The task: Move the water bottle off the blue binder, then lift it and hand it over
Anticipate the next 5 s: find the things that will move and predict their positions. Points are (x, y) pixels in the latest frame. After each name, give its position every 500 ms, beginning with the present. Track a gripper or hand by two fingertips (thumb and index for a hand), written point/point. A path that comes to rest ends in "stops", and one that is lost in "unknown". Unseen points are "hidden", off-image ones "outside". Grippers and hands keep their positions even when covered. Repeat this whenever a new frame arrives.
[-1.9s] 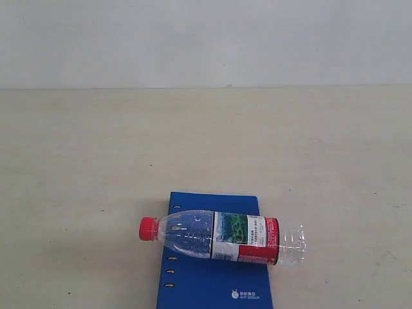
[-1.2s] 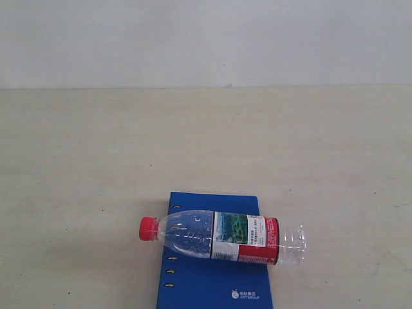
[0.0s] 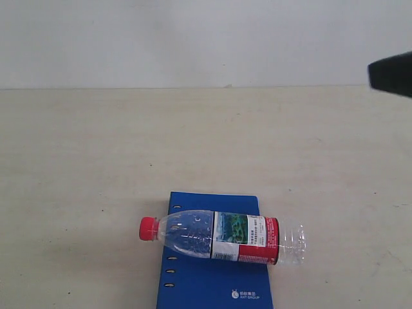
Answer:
clear water bottle with red cap: (223, 237) (223, 237) (223, 237) (223, 237) (223, 237) (227, 237) (259, 172) (327, 120) (330, 115) (329, 116) (322, 116)
robot's right gripper: (374, 73)/outside (199, 200)/(220, 147) (153, 243)/(170, 192) (143, 259)/(156, 208) (149, 259)/(160, 209) (153, 246)/(157, 221) (193, 162)/(197, 140) (300, 65)/(319, 54) (318, 38)/(339, 31) (321, 65)/(340, 60) (314, 74)/(333, 67)

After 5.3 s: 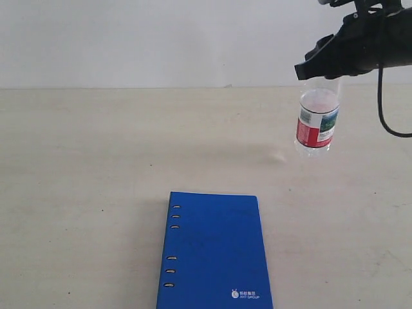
robot's left gripper: outside outside outside outside outside outside outside outside (9, 118)/(11, 119) (116, 223)/(118, 223) (145, 246)/(147, 247)
robot's right gripper: (309, 59)/(328, 51) (308, 66)/(327, 60) (291, 72)/(340, 57) (296, 51)/(357, 34) outside (298, 168)/(298, 168) (290, 208)/(290, 208) (293, 204)/(293, 204) (306, 198)/(306, 198) (308, 206)/(308, 206) (285, 260)/(285, 260)

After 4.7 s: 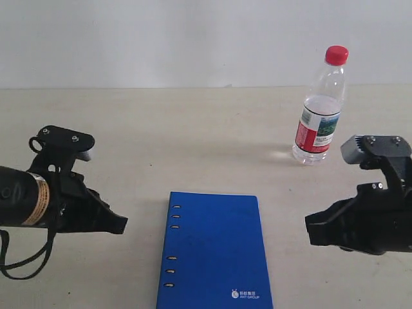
blue ring binder: (214, 252) (201, 248) (195, 246) (206, 249) (207, 248) (202, 244) (198, 239) (198, 241) (189, 236) (196, 230) (200, 232)
human hand: outside outside outside outside outside outside (115, 12)/(139, 58) (138, 37)/(162, 78) (145, 57)/(166, 97) (146, 64)/(167, 104) (146, 63)/(167, 104)
robot's left gripper: (107, 211)/(109, 212) (146, 253)/(148, 254) (143, 250)/(145, 251) (152, 258)/(154, 259) (153, 258)/(155, 260) (153, 258)/(155, 259) (147, 255)/(149, 257) (147, 255)/(149, 257) (140, 252)/(142, 253) (153, 257)/(154, 258) (151, 255)/(153, 256)
robot's right gripper: (307, 224)/(307, 224) (266, 270)/(266, 270) (243, 263)/(243, 263) (247, 244)/(274, 237) (232, 246)/(259, 243) (223, 245)/(250, 245) (211, 219)/(236, 219) (211, 225)/(237, 224) (201, 222)/(225, 223) (174, 220)/(195, 222) (203, 236)/(215, 234)

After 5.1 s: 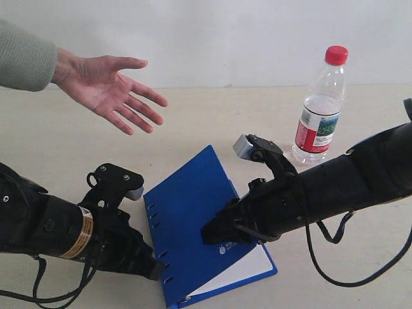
blue ring binder: (201, 232) (207, 224) (197, 200) (178, 189) (177, 184) (176, 179) (177, 177) (179, 192) (178, 203) (177, 203) (174, 207)
human hand: (146, 63)/(167, 104) (144, 61)/(164, 102) (134, 50)/(161, 95) (136, 51)/(161, 97) (135, 50)/(159, 95) (134, 49)/(158, 94) (134, 48)/(158, 94) (135, 48)/(160, 96) stops
robot's left gripper: (148, 253)/(151, 254) (99, 223)/(142, 238) (109, 207)/(137, 198) (130, 209)/(150, 200) (130, 196)/(150, 190) (131, 187)/(150, 179) (138, 180)/(150, 175) (128, 213)/(136, 211) (129, 212)/(135, 210) (131, 212)/(136, 211) (127, 205)/(149, 199)
robot's right gripper: (203, 237)/(215, 235) (196, 218)/(207, 215) (185, 190)/(196, 188) (175, 181)/(185, 180) (181, 179)/(191, 178) (168, 165)/(177, 166) (172, 164)/(181, 165) (184, 174)/(218, 168) (250, 166)/(255, 165) (232, 194)/(232, 194) (205, 207)/(205, 207)

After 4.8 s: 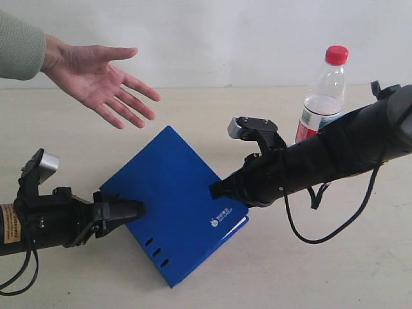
blue ring binder: (173, 205) (176, 209) (180, 212) (184, 215) (188, 212) (167, 190) (142, 165) (142, 167) (148, 167) (156, 180) (156, 187)
human hand: (136, 52)/(159, 98) (135, 52)/(158, 98) (135, 52)/(158, 98) (135, 52)/(157, 98) (135, 50)/(157, 97) (134, 50)/(154, 97) (133, 50)/(152, 97) (131, 55)/(146, 101) (131, 55)/(146, 100) (131, 54)/(150, 101) (131, 49)/(152, 99)
robot's left gripper: (122, 214)/(144, 208) (131, 202)/(152, 199) (134, 201)/(155, 199) (129, 209)/(152, 208) (129, 210)/(152, 210) (108, 218)/(132, 212) (91, 192)/(111, 184) (107, 190)/(126, 187) (129, 179)/(149, 174) (132, 174)/(140, 169) (135, 198)/(143, 202)
robot's right gripper: (217, 201)/(217, 201) (176, 205)/(176, 205) (157, 214)/(171, 211) (156, 179)/(179, 179) (164, 215)/(189, 213) (175, 193)/(175, 193) (144, 156)/(144, 156) (145, 161)/(145, 161) (151, 163)/(151, 163) (143, 178)/(178, 176) (197, 195)/(229, 170)

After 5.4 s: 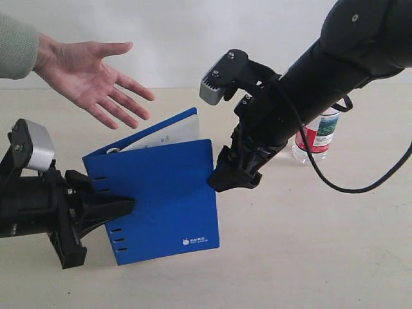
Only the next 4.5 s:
blue ring binder: (155, 192) (160, 199) (158, 195) (159, 193) (158, 177) (134, 138) (120, 126) (119, 124) (113, 121) (113, 116)
human hand: (131, 45)/(153, 98) (135, 46)/(157, 98) (134, 46)/(156, 98) (134, 46)/(155, 98) (135, 47)/(155, 97) (134, 53)/(145, 88) (118, 85)/(120, 80) (114, 84)/(117, 79) (109, 82)/(111, 76) (108, 76)/(110, 71)
robot's left gripper: (127, 192)/(133, 204) (126, 197)/(133, 219) (136, 188)/(147, 230) (142, 172)/(157, 209) (163, 179)/(168, 191) (118, 119)/(123, 115) (113, 120)/(116, 113) (91, 137)/(100, 113) (19, 164)/(20, 163) outside
robot's right gripper: (213, 183)/(233, 143) (201, 192)/(209, 141) (219, 169)/(222, 115) (218, 164)/(223, 112) (225, 162)/(229, 108) (216, 84)/(242, 21) (210, 78)/(242, 18) (211, 80)/(242, 20) (225, 64)/(232, 53) (256, 8)/(256, 8)

